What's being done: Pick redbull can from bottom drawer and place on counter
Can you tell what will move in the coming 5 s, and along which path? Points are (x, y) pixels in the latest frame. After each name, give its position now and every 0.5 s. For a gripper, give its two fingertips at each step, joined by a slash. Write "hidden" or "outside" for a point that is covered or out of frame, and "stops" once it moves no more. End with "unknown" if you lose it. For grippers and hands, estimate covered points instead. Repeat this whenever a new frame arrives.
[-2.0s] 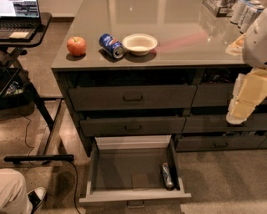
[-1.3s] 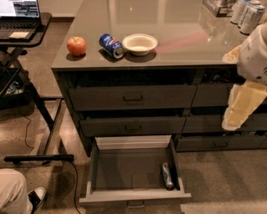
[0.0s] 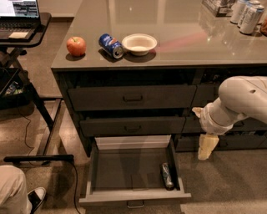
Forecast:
robot gripper: (193, 110)/(203, 158) (182, 121)/(195, 164) (172, 132)/(187, 170) (167, 141)/(179, 176) (166, 145)/(178, 180) (167, 147)/(178, 181) (167, 151)/(177, 182) (169, 153)/(176, 183) (169, 153)/(174, 183) (168, 153)/(172, 183) (165, 153)/(169, 185)

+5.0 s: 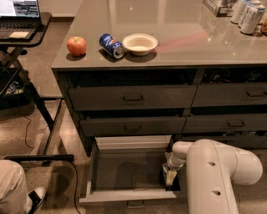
silver and blue Red Bull can: (167, 176) (167, 176) (167, 176) (167, 176) (167, 176) (167, 176) (167, 176) (168, 175) (169, 173) (169, 167) (170, 164)
robot gripper: (165, 153)/(169, 185) (161, 154)/(166, 185) (161, 155)/(165, 186) (161, 157)/(167, 187) (161, 159)/(168, 189) (162, 160)/(169, 189) (163, 162)/(170, 188) (162, 161)/(171, 187) (163, 160)/(173, 187) (161, 152)/(174, 182) (161, 147)/(176, 179)

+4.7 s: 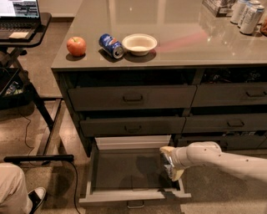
silver and blue Red Bull can: (169, 166) (170, 163) (171, 160) (170, 160) (166, 154) (166, 142) (160, 132) (153, 127) (160, 119) (171, 108) (181, 88)
robot gripper: (161, 149)/(174, 180) (161, 145)/(177, 178) (162, 142)/(180, 176) (160, 142)/(178, 176) (156, 137)/(173, 172) (157, 123)/(173, 163) (148, 113)/(168, 155) (140, 107)/(162, 149) (149, 99)/(167, 142) (161, 88)/(174, 131) (176, 67)/(181, 112)

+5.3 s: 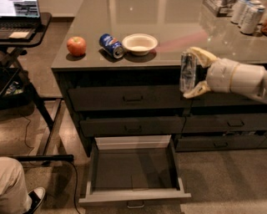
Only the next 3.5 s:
silver and blue Red Bull can: (188, 72) (182, 54) (175, 44) (171, 40) (170, 39) (170, 39) (171, 39) (172, 42)
robot gripper: (186, 51)/(185, 96) (182, 33)/(178, 77) (178, 23)/(170, 67) (175, 19)/(164, 62) (174, 19)/(163, 60) (174, 19)/(163, 59) (176, 19)/(164, 59) (181, 13)/(165, 63)

